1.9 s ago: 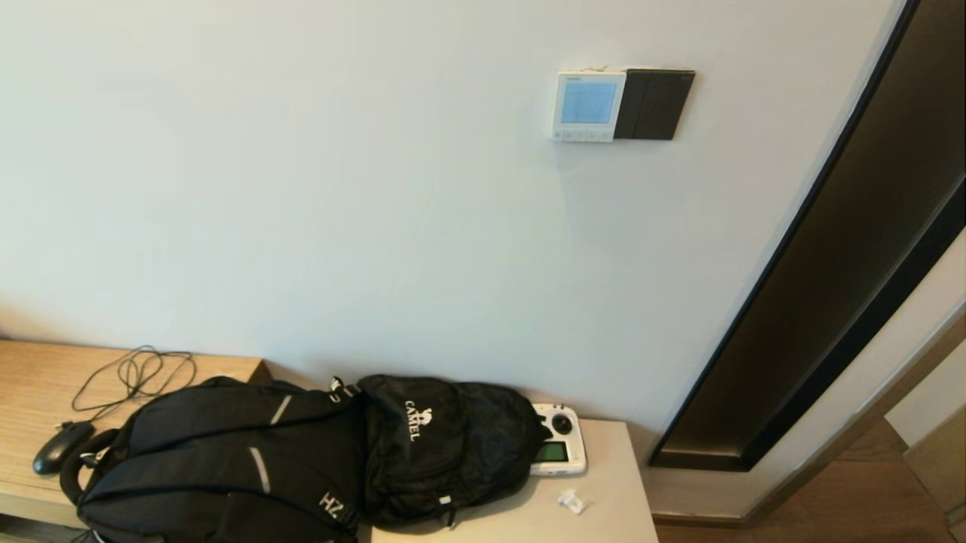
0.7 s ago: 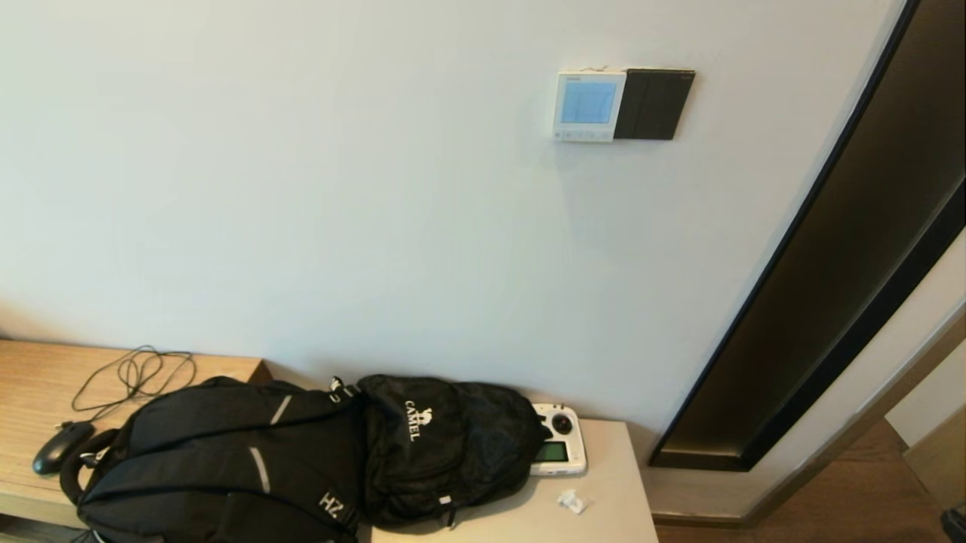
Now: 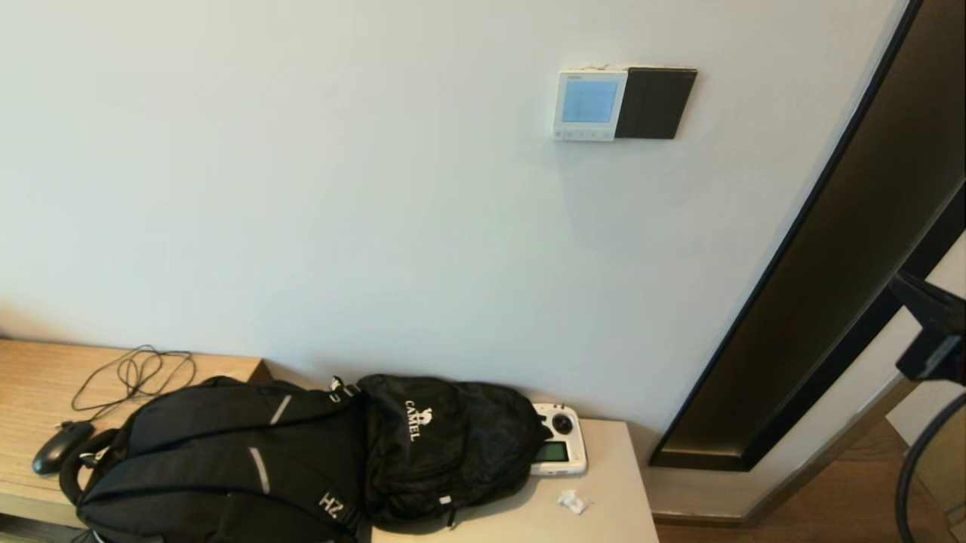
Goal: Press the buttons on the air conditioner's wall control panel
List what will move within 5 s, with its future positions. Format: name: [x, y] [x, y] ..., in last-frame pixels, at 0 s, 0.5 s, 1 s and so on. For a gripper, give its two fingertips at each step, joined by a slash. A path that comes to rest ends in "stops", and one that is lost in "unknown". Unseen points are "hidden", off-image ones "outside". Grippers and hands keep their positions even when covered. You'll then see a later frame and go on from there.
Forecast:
robot's right gripper: [893, 274]/[897, 274] [775, 152]/[779, 152] [674, 125]/[677, 125] [635, 122]/[638, 122] [617, 131]/[620, 131] [618, 130]/[620, 130] [621, 129]/[624, 129] [615, 133]/[617, 133] [611, 134]/[614, 134] [613, 133]/[615, 133] [611, 125]/[613, 125]

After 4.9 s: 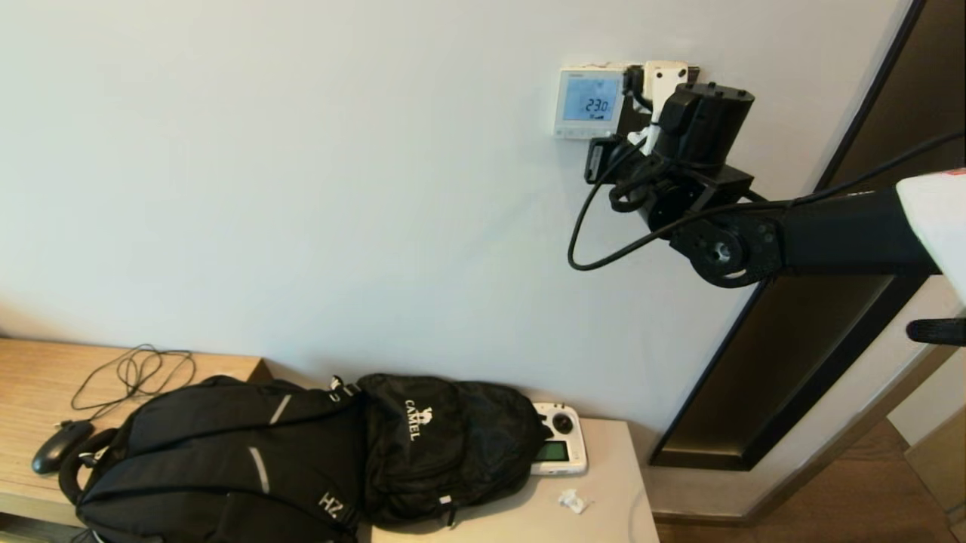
robot's right gripper: [613, 131]/[615, 131] [594, 115]/[596, 115] [583, 121]/[586, 121] [581, 128]/[583, 128] stops

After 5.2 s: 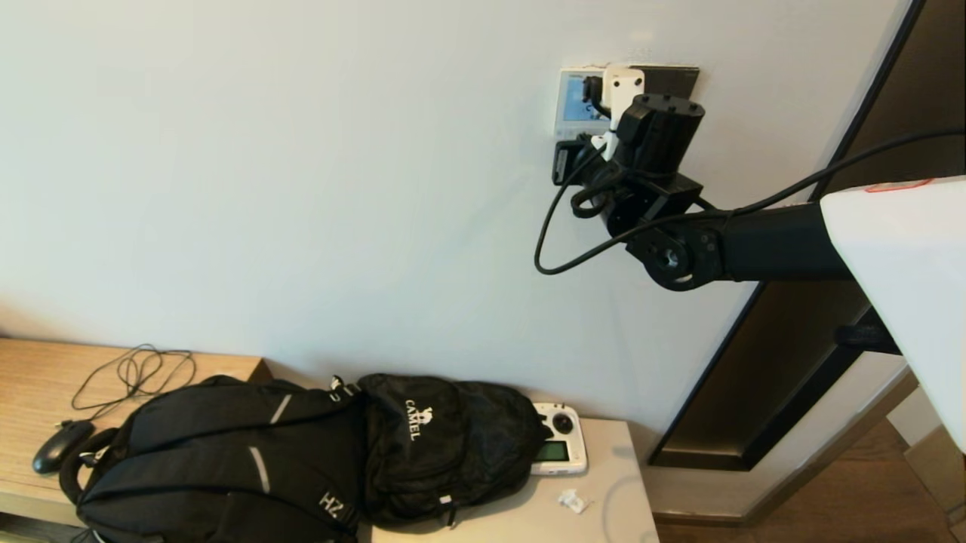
robot's right gripper: [582, 131]/[584, 131] [582, 132]/[584, 132] [582, 132]/[584, 131] [593, 111]/[595, 111] [651, 44]/[654, 44] outside [826, 104]/[830, 103] [901, 340]/[905, 340] [933, 530]/[936, 529] outside outside

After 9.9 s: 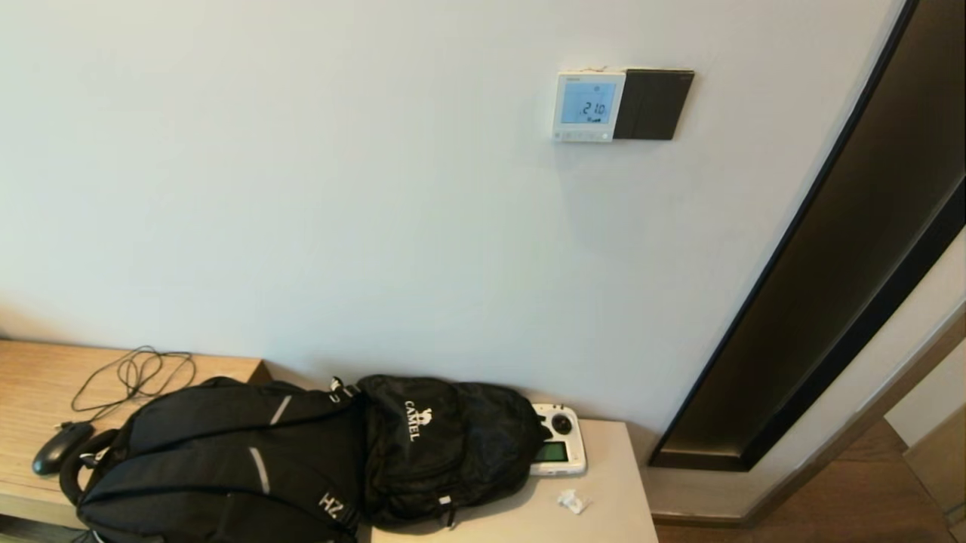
robot's right gripper: outside outside outside [873, 130]/[876, 130] [801, 112]/[805, 112] [762, 98]/[765, 98] [719, 95]/[722, 96] [666, 96]/[669, 97] [628, 104]/[631, 104] [612, 121]/[614, 121] [606, 131]/[609, 131]

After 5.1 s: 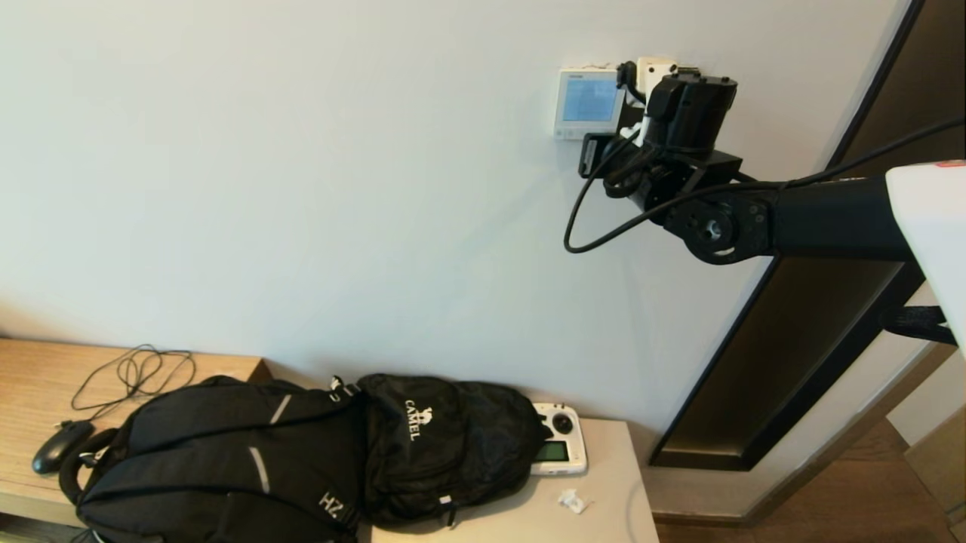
robot's right gripper: [606, 132]/[608, 132] [608, 128]/[610, 128] [624, 89]/[627, 89] [714, 44]/[717, 44] [925, 146]/[929, 146] outside outside outside outside outside outside

